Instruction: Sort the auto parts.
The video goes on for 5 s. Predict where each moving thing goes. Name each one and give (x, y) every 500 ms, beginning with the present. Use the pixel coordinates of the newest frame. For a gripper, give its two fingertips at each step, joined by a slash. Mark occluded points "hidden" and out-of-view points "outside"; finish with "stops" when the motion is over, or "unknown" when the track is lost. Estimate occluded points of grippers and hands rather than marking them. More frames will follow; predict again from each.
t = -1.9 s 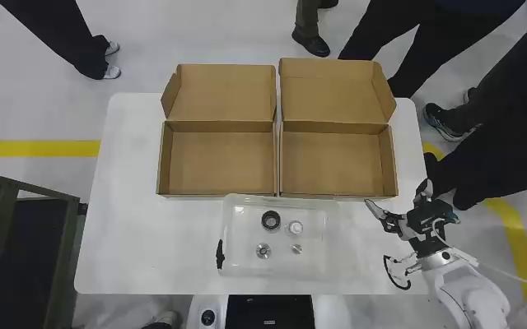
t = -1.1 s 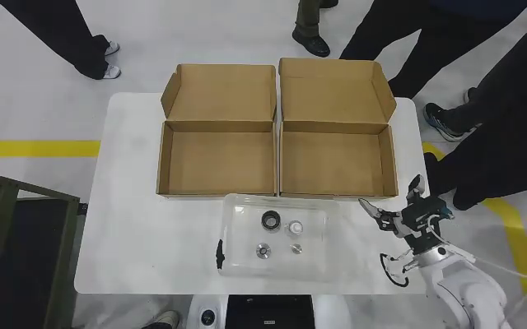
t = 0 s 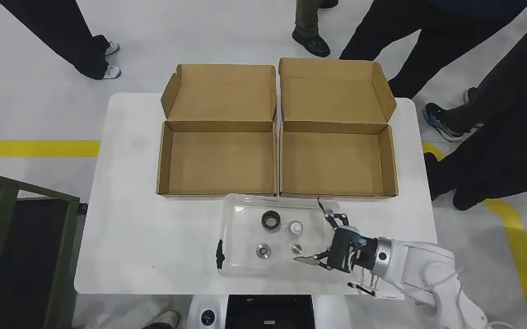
small white bottle: (295, 229) (295, 229) (295, 229) (296, 228) (297, 228) (307, 204) (317, 180) (324, 167) (321, 160) (312, 154) (305, 147)
robot's right gripper: (295, 263)/(313, 202) (288, 264)/(303, 209) (283, 258)/(296, 211) (282, 240)/(288, 221) (286, 235)/(291, 219) (289, 219)/(295, 204) (311, 176)/(316, 169) (329, 156)/(334, 151) (317, 155)/(324, 149) (305, 149)/(315, 142) (295, 144)/(306, 136)

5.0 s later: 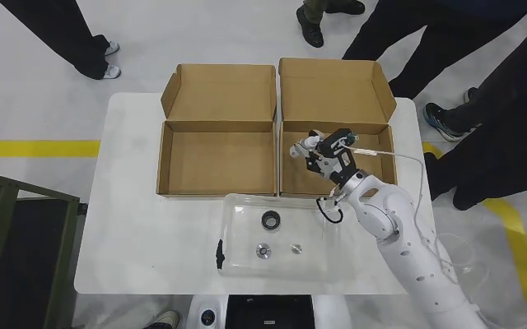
robot's right gripper: (295, 144)/(306, 136) (292, 147)/(305, 138) (287, 160)/(324, 132) (292, 192)/(324, 145) (294, 245)/(313, 182) (299, 267)/(312, 204) (296, 279)/(304, 219) (295, 270)/(301, 222) (295, 264)/(297, 232) (293, 262)/(294, 236) (293, 252)/(293, 242)

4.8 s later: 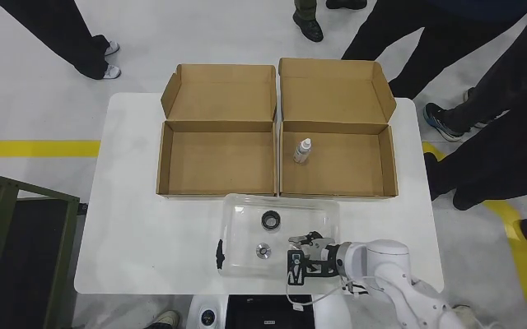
small metal plug: (296, 248) (295, 233) (293, 218) (299, 201) (316, 181) (333, 161) (333, 166) (325, 168) (317, 169) (312, 170) (312, 170)
robot's right gripper: (292, 257)/(292, 237) (292, 250)/(292, 243) (288, 234)/(290, 226) (302, 194)/(306, 187) (324, 165)/(328, 160) (336, 157)/(339, 153) (326, 170)/(330, 165) (316, 169)/(320, 163) (311, 170)/(315, 165) (303, 176)/(311, 162) (305, 178)/(319, 156)

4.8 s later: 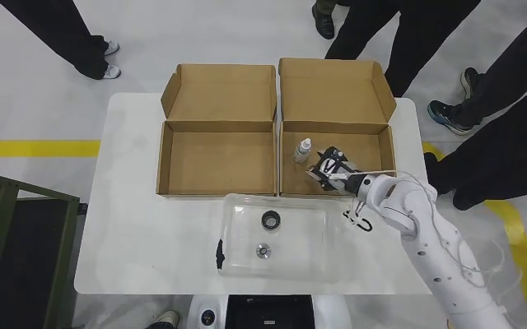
black cylindrical part: (271, 220) (271, 220) (271, 220) (271, 220) (271, 220) (271, 220) (271, 220) (270, 221) (265, 221) (267, 217) (292, 188)
robot's right gripper: (305, 174)/(318, 154) (298, 195)/(313, 167) (271, 245)/(280, 208) (260, 249)/(267, 214) (258, 246)/(267, 207) (260, 245)/(269, 206) (262, 243)/(270, 205) (261, 237)/(268, 208) (258, 234)/(264, 211) (257, 230)/(266, 205) (281, 200)/(292, 178)

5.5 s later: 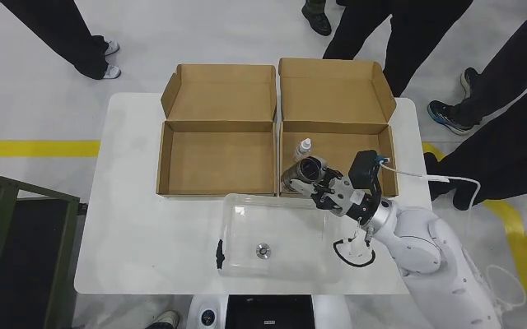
black cylindrical part: (303, 174) (299, 173) (295, 173) (275, 164) (255, 155) (246, 148) (243, 147) (245, 150) stops
robot's right gripper: (291, 182)/(302, 164) (291, 182)/(302, 164) (286, 182)/(298, 165) (263, 170)/(276, 153) (242, 164)/(255, 147) (235, 154)/(248, 137) (234, 151)/(246, 134) (234, 156)/(246, 138) (232, 163)/(250, 133) (223, 164)/(247, 125) (229, 188)/(256, 133)

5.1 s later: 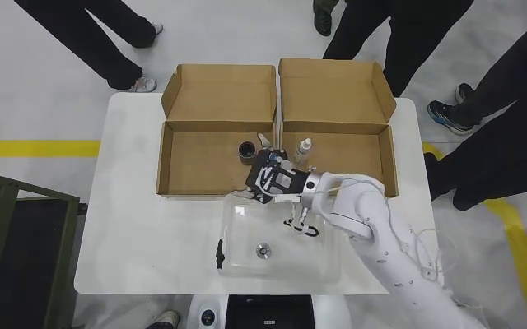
silver metal bushing: (263, 250) (263, 250) (263, 250) (263, 250) (262, 249) (259, 241) (256, 234) (257, 219) (263, 192) (270, 170) (274, 162)
robot's right gripper: (232, 197)/(257, 139) (255, 243)/(267, 180) (255, 275)/(258, 213) (257, 270)/(259, 225) (262, 270)/(264, 232) (257, 261)/(259, 234) (253, 249)/(255, 234) (241, 225)/(246, 210) (249, 194)/(256, 184) (267, 166)/(274, 159) (268, 155)/(274, 149)

